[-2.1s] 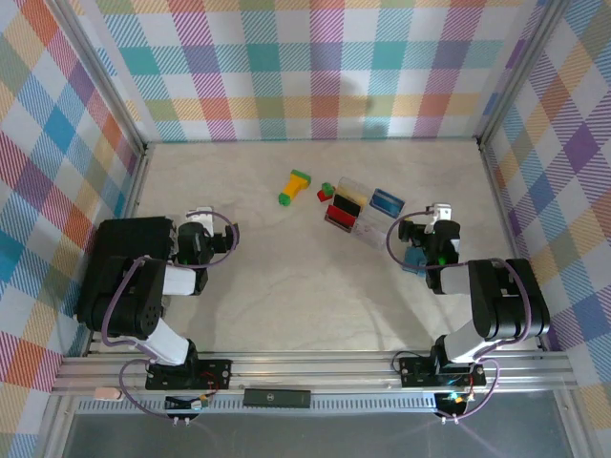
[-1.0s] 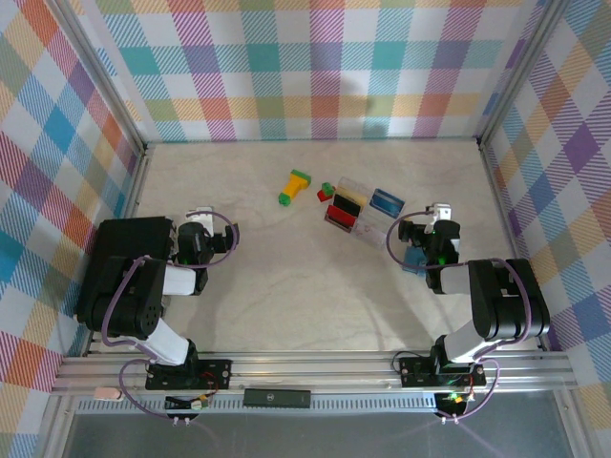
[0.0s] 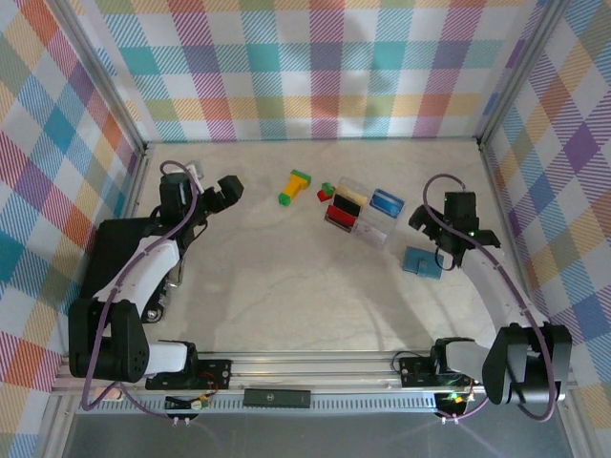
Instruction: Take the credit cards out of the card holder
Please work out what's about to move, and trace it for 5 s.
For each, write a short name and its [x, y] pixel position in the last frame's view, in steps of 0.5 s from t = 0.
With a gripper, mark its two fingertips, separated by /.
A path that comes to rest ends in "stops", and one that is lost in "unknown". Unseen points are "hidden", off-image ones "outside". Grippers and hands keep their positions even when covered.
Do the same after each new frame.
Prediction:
blue card holder: [422, 262] [422, 262] [410, 264] [377, 267] [360, 263] [340, 263] [307, 261] [307, 263] [305, 267] [299, 268] [299, 268]
robot's left gripper: [211, 192]/[238, 182] [214, 201]/[240, 190] [217, 207]/[243, 195] [220, 206]/[247, 195] [218, 213]/[245, 201] [220, 214]/[247, 202] [221, 230]/[245, 217] [252, 264]/[268, 254] [265, 276]/[282, 266] [273, 282]/[286, 274] [286, 284]/[297, 276]
robot's right gripper: [421, 218]/[450, 236] [414, 249]/[433, 260] [414, 252]/[431, 263] [363, 266]/[382, 274] [342, 255]/[361, 260] [351, 258]/[368, 262] [305, 253]/[323, 255] [304, 238]/[321, 238] [308, 260]/[324, 262] [303, 271]/[318, 274] [298, 243]/[314, 244]

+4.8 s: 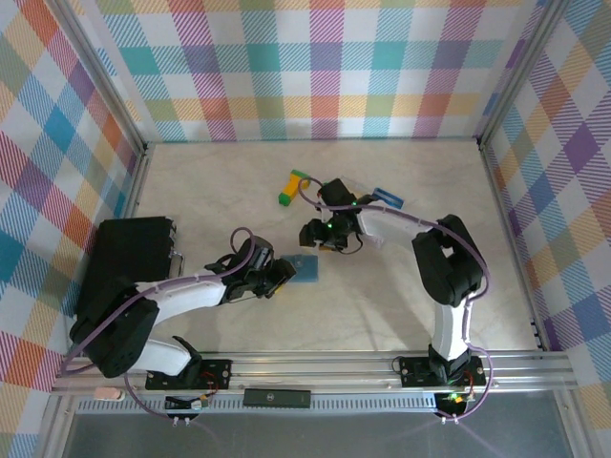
robot's left gripper: [284, 282]/[295, 274] [288, 277]/[298, 270] [287, 273]/[298, 266] [288, 277]/[297, 270] [293, 275]/[300, 271] [296, 264]/[296, 264] [296, 262]/[296, 262] stops
robot's right gripper: [303, 247]/[319, 249] [303, 256]/[316, 257] [310, 270]/[321, 272] [314, 268]/[323, 270] [314, 269]/[321, 270] [312, 257]/[327, 258] [303, 254]/[318, 254] [306, 256]/[318, 255] [317, 253]/[326, 253] [314, 253]/[320, 253] [317, 255]/[318, 255]

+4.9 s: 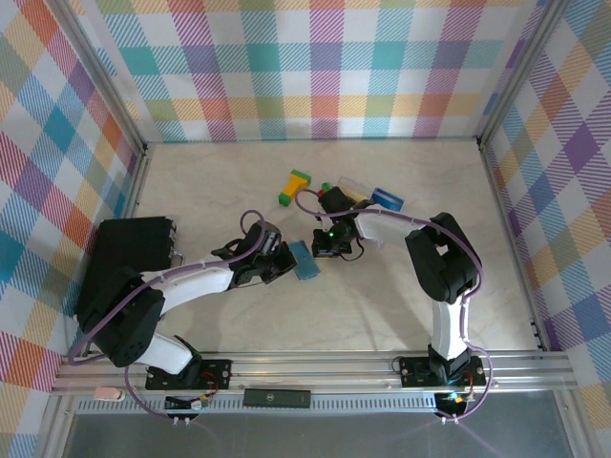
blue card holder: [302, 260] [301, 260] [294, 259] [288, 262] [286, 262] [297, 261] stops
robot's left gripper: [294, 261]/[294, 261] [266, 258]/[287, 248] [234, 256]/[262, 239] [233, 256]/[256, 243] [256, 258]/[268, 253] [288, 256]/[291, 255] [311, 257]/[311, 257] [311, 260]/[311, 259] [311, 260]/[311, 260] [301, 259]/[307, 256] [277, 253]/[286, 249]
robot's right gripper: [317, 255]/[318, 255] [316, 247]/[317, 247] [303, 243]/[304, 243] [291, 244]/[293, 244] [300, 244]/[301, 244] [329, 254]/[331, 254] [334, 260]/[336, 261] [330, 246]/[334, 247] [324, 254]/[325, 254] [323, 259]/[324, 259] [323, 259]/[324, 259]

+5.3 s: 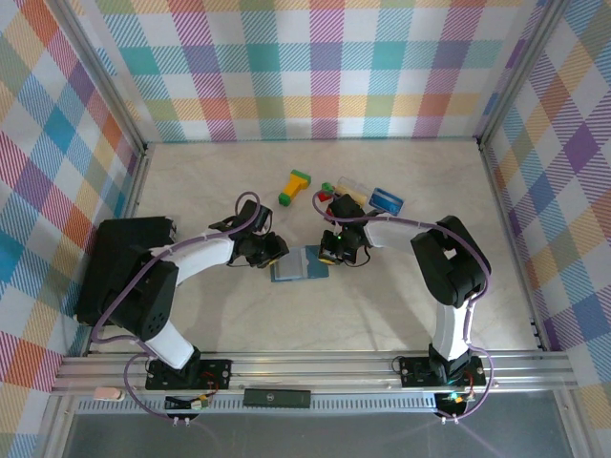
robot's left gripper: [278, 256]/[286, 253] [283, 260]/[287, 258] [288, 259]/[290, 259] [289, 259]/[289, 259] [286, 259]/[286, 259] [283, 263]/[289, 260] [286, 262]/[290, 260] [287, 262]/[290, 261] [290, 261]/[295, 260] [299, 257]/[302, 255] [311, 255]/[319, 252]
robot's right gripper: [323, 259]/[324, 259] [322, 259]/[323, 259] [317, 256]/[321, 257] [298, 252]/[306, 254] [302, 259]/[307, 260] [303, 259]/[307, 260] [308, 255]/[313, 255] [313, 253]/[319, 254] [313, 255]/[318, 256] [314, 256]/[319, 257] [328, 243]/[335, 245]

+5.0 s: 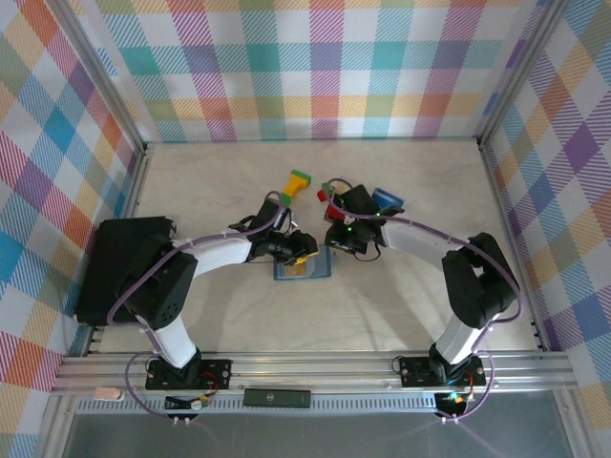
robot's left gripper: [312, 255]/[319, 252] [314, 259]/[323, 255] [281, 248]/[291, 245] [284, 255]/[288, 253] [284, 259]/[286, 258] [285, 258]/[286, 257] [286, 258]/[286, 257] [286, 258]/[287, 257] [283, 258]/[287, 257] [286, 258]/[287, 258] [288, 260]/[289, 260]
robot's right gripper: [329, 243]/[336, 245] [338, 239]/[346, 242] [315, 242]/[322, 245] [303, 252]/[308, 254] [304, 255]/[309, 257] [304, 256]/[309, 257] [303, 256]/[307, 257] [303, 258]/[306, 259] [306, 256]/[306, 256] [309, 256]/[310, 256] [306, 258]/[312, 260]

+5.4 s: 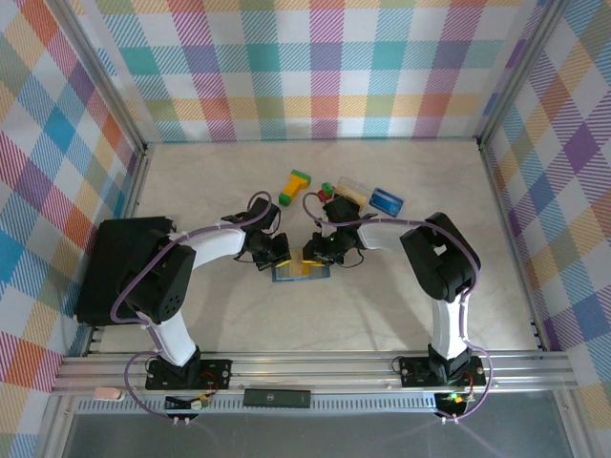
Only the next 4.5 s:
gold credit card: [300, 261] [305, 247] [311, 232] [315, 218] [314, 203] [313, 194] [323, 183] [336, 182] [345, 188] [349, 193]
robot's left gripper: [289, 260]/[289, 260] [286, 260]/[289, 259] [284, 249]/[296, 243] [294, 219]/[305, 210] [307, 200]/[309, 198] [307, 188]/[307, 188] [283, 197]/[294, 189] [233, 204]/[263, 191] [224, 205]/[255, 193] [225, 206]/[256, 195]
robot's right gripper: [304, 261]/[308, 263] [308, 259]/[309, 259] [315, 247]/[315, 247] [321, 215]/[321, 215] [320, 202]/[320, 202] [317, 198]/[318, 199] [326, 192]/[326, 192] [342, 188]/[343, 188] [349, 186]/[349, 186] [355, 192]/[355, 192]

